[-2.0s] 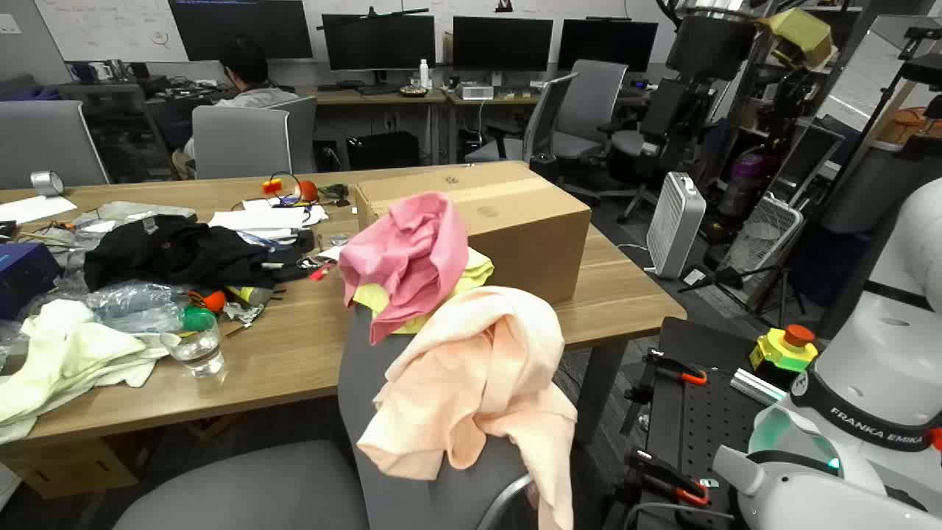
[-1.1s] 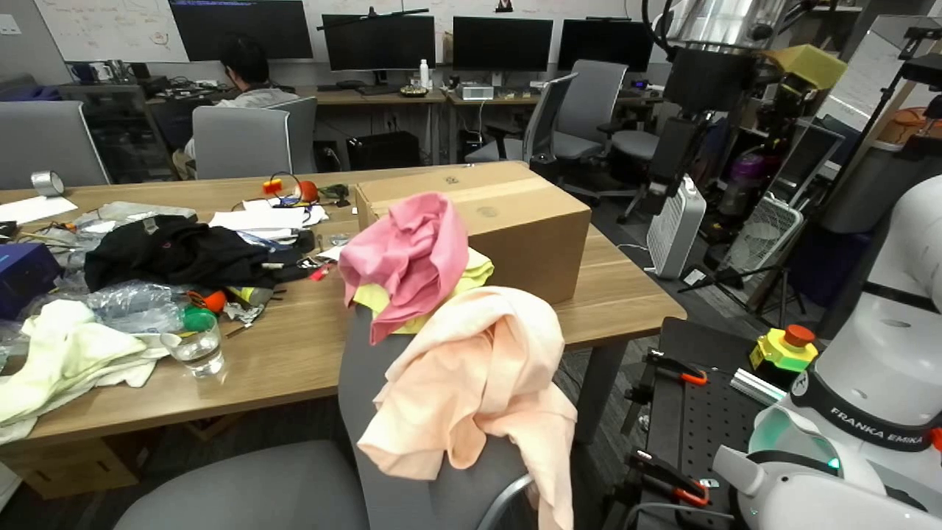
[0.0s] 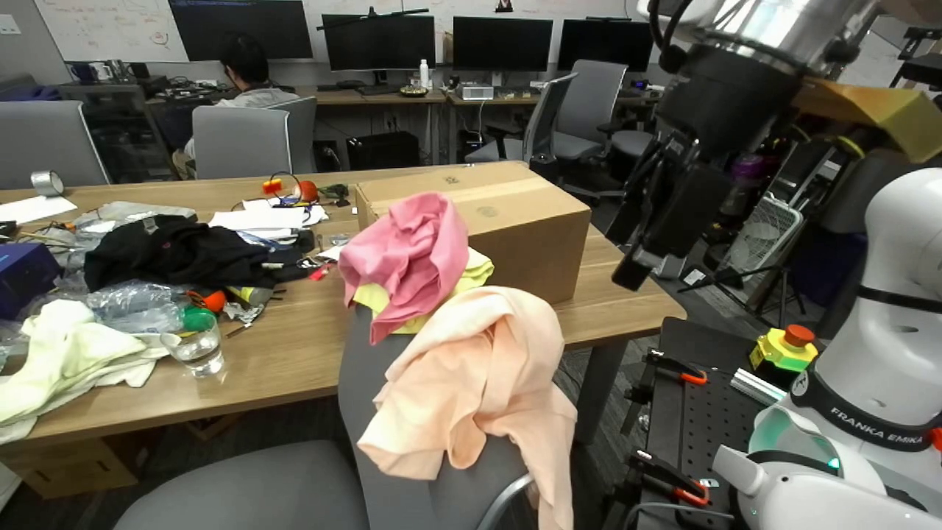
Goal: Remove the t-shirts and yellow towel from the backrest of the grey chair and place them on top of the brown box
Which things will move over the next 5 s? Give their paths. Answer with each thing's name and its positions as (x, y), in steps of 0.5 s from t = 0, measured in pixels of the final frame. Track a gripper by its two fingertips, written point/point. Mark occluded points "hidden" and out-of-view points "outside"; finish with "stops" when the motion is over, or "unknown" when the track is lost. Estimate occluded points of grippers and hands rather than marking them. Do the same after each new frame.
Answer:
peach t-shirt: (474, 389) (474, 389) (470, 387) (463, 383) (458, 380) (456, 377) (459, 342) (448, 222) (442, 115) (470, 97) (489, 78)
gripper: (612, 237)/(620, 278) (589, 318)/(603, 392) (542, 345)/(544, 431) (505, 319)/(493, 401) (491, 311)/(476, 376) (479, 326)/(474, 347) (476, 274)/(473, 281) (469, 90)/(465, 92) outside outside (514, 7)/(508, 6)

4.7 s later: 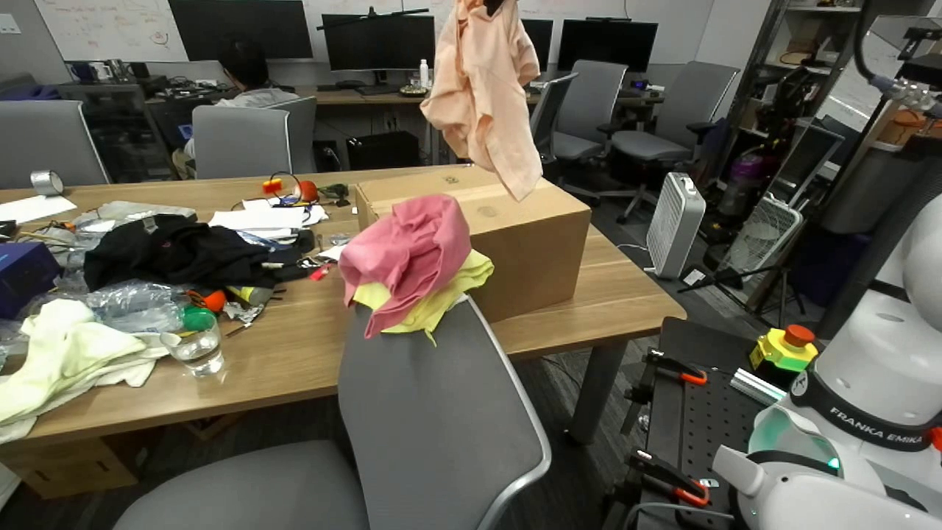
peach t-shirt: (483, 88) (495, 68) (501, 78) (497, 132) (494, 186) (493, 208) stops
gripper: (495, 10)/(489, 9) outside outside (524, 18)/(485, 17) (506, 83)/(464, 93) (500, 131)/(464, 150) (533, 124)/(507, 150) (546, 171)/(531, 206) (528, 214)/(514, 258) (504, 234)/(484, 280) (466, 244)/(438, 296)

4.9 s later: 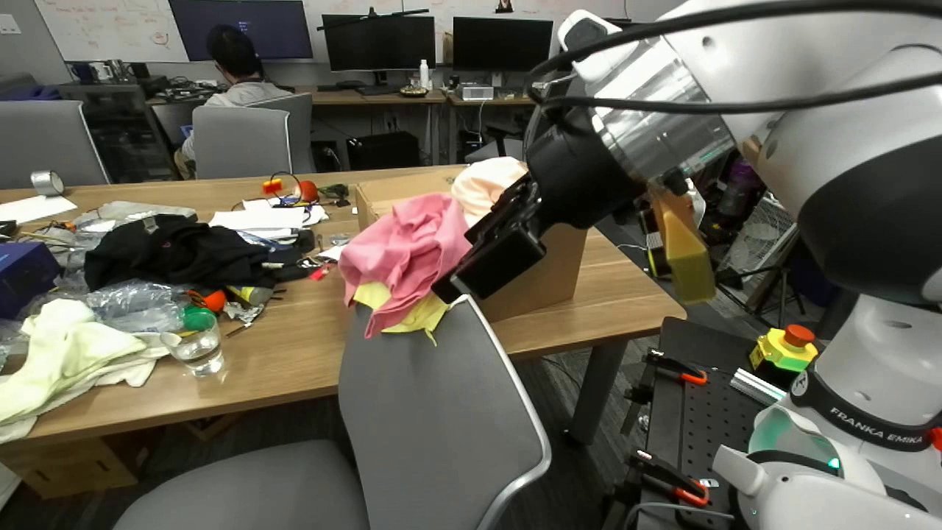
pink t-shirt: (406, 258) (406, 258) (405, 258) (404, 258) (403, 257) (402, 250) (396, 221) (390, 192) (398, 151) (418, 113) (436, 91)
gripper: (469, 242)/(442, 293) (457, 241)/(425, 293) (454, 219)/(420, 266) (452, 221)/(415, 267) (444, 234)/(420, 263) (433, 241)/(430, 244) (418, 178)/(416, 180) (397, 81)/(394, 82) (398, 18)/(395, 18) outside outside

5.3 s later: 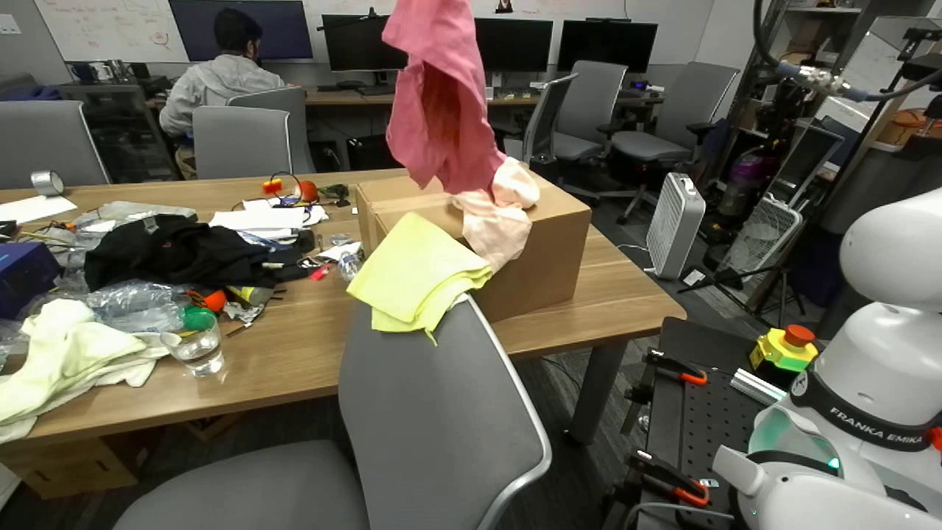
pink t-shirt: (442, 88) (487, 105) (511, 177) stops
gripper: outside outside outside/(510, 3) (523, 38)/(483, 55) (532, 55)/(495, 80) (545, 100)/(520, 134) (552, 171)/(541, 213) (524, 209)/(512, 256) (506, 241)/(491, 292) (492, 274)/(474, 331) (477, 261)/(452, 315)

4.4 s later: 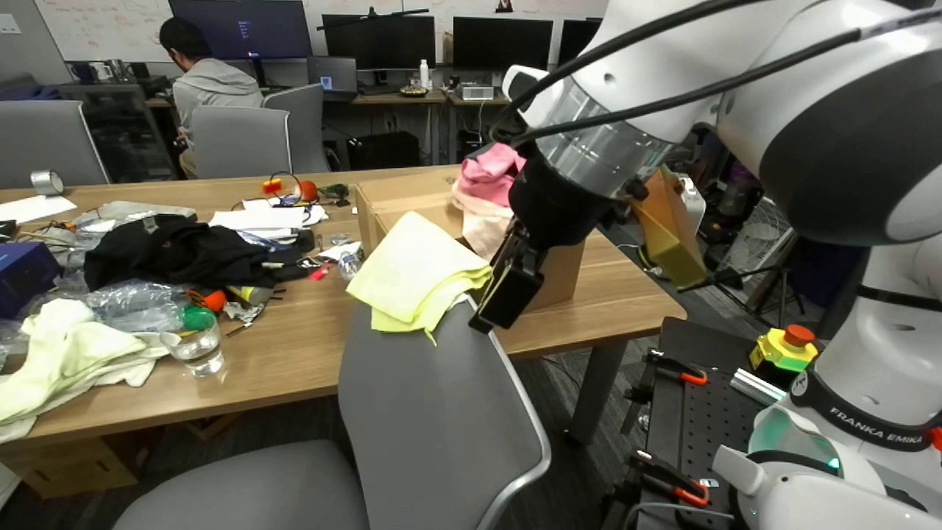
yellow towel: (419, 275) (419, 275) (418, 274) (418, 274) (415, 270) (412, 267) (409, 262) (406, 259) (411, 264) (394, 177) (414, 86)
gripper: (495, 268)/(479, 324) (478, 268)/(455, 325) (475, 240)/(445, 287) (463, 240)/(430, 287) (457, 239)/(422, 285) (451, 238)/(419, 277) (435, 248)/(423, 262) (427, 254)/(425, 257) (417, 246)/(414, 249) (406, 136)/(403, 137) (422, 17)/(419, 17)

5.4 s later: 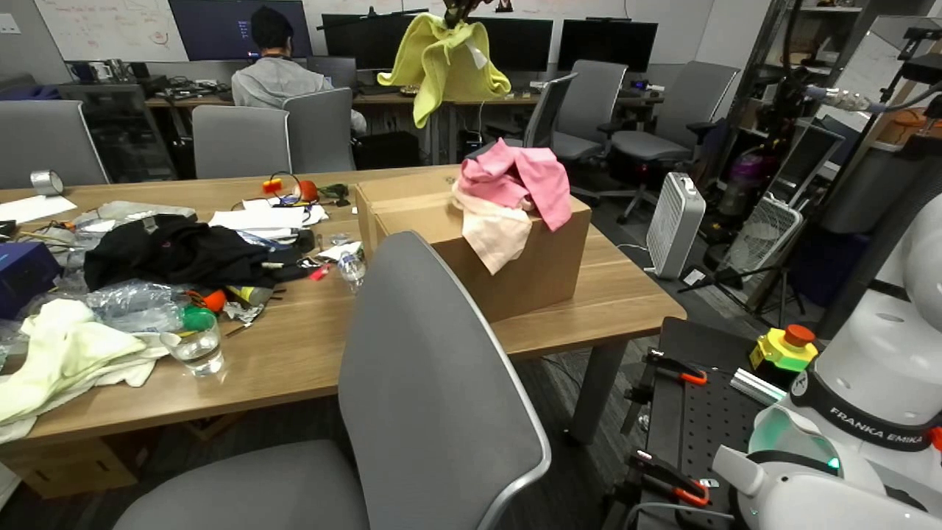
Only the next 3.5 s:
yellow towel: (445, 62) (511, 71) (518, 68) (519, 71) (489, 155) (481, 180) stops
gripper: (455, 22)/(452, 22) (514, 32)/(512, 33) (537, 36)/(534, 38) (524, 24)/(521, 25) (503, 35)/(483, 43) (503, 61)/(462, 79) (539, 72)/(501, 89) (604, 82)/(580, 96)

